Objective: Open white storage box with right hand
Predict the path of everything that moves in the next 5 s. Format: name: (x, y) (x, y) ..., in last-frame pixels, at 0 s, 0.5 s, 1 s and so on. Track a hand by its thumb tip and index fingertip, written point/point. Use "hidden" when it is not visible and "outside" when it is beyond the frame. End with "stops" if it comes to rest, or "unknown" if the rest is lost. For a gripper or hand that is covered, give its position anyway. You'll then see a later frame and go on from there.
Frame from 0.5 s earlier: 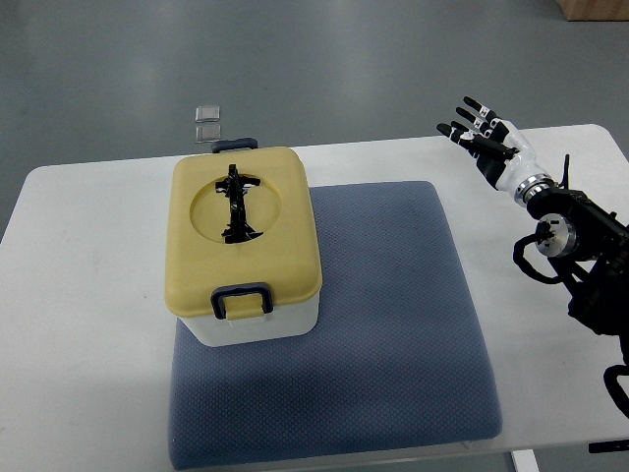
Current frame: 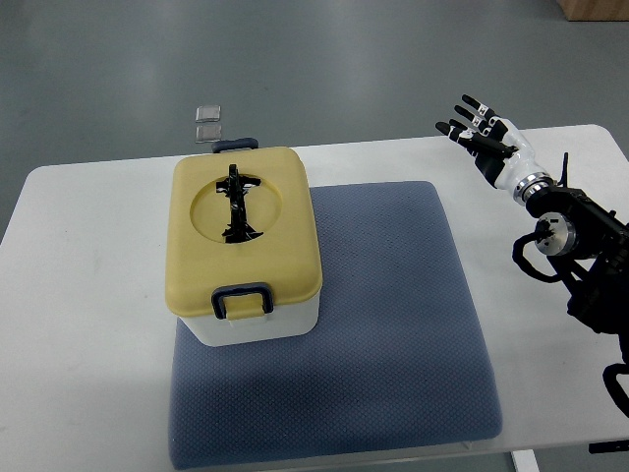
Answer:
white and black robot hand: (438, 126)/(464, 97) (433, 117)/(457, 83) (429, 108)/(450, 69) (401, 91)/(409, 38) (346, 91)/(312, 26) (296, 137)/(205, 80) (255, 173)/(151, 147) (265, 188)/(168, 182) (260, 196)/(190, 196) (255, 205)/(212, 210) (251, 212)/(232, 221)

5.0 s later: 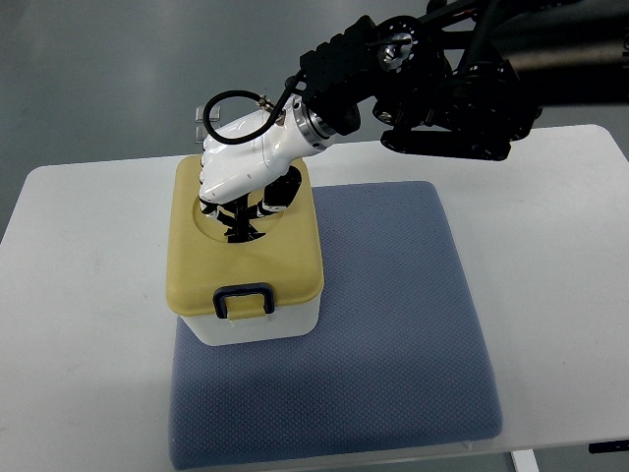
yellow lid with black handle: (245, 230) (239, 214) (233, 198) (258, 152) (356, 146) (407, 188) (410, 228) (413, 259) stops
white and black robot hand: (251, 212)/(232, 221) (240, 187)/(217, 197) (229, 161)/(202, 173) (253, 105)/(225, 116) (366, 95)/(338, 105) (422, 143)/(396, 152) (424, 189)/(399, 198) (426, 226)/(402, 235) (413, 199)/(360, 166) (409, 59)/(406, 4) (464, 47)/(482, 11)

